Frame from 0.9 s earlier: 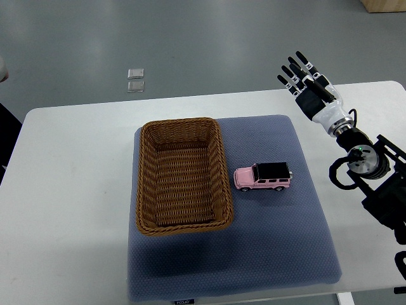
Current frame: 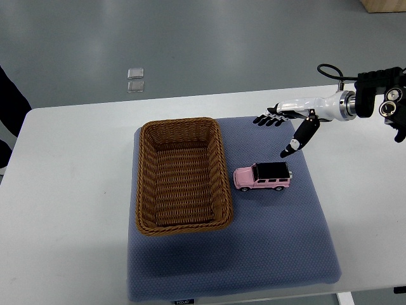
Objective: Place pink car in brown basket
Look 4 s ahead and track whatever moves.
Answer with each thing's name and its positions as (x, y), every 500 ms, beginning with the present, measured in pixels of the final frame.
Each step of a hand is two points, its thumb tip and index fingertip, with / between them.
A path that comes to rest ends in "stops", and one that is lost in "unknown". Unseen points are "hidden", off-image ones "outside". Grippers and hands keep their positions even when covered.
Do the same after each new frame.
pink toy car: (263, 177) (263, 177) (263, 176) (267, 172) (272, 147) (261, 124) (230, 141) (200, 157) (181, 167)
white and black robot hand: (282, 156)/(254, 121) (278, 177)/(251, 144) (277, 191)/(251, 158) (282, 187)/(260, 157) (289, 156)/(273, 131) (279, 125)/(264, 97) (249, 123)/(234, 89) (220, 120)/(205, 81) (202, 118)/(188, 76)

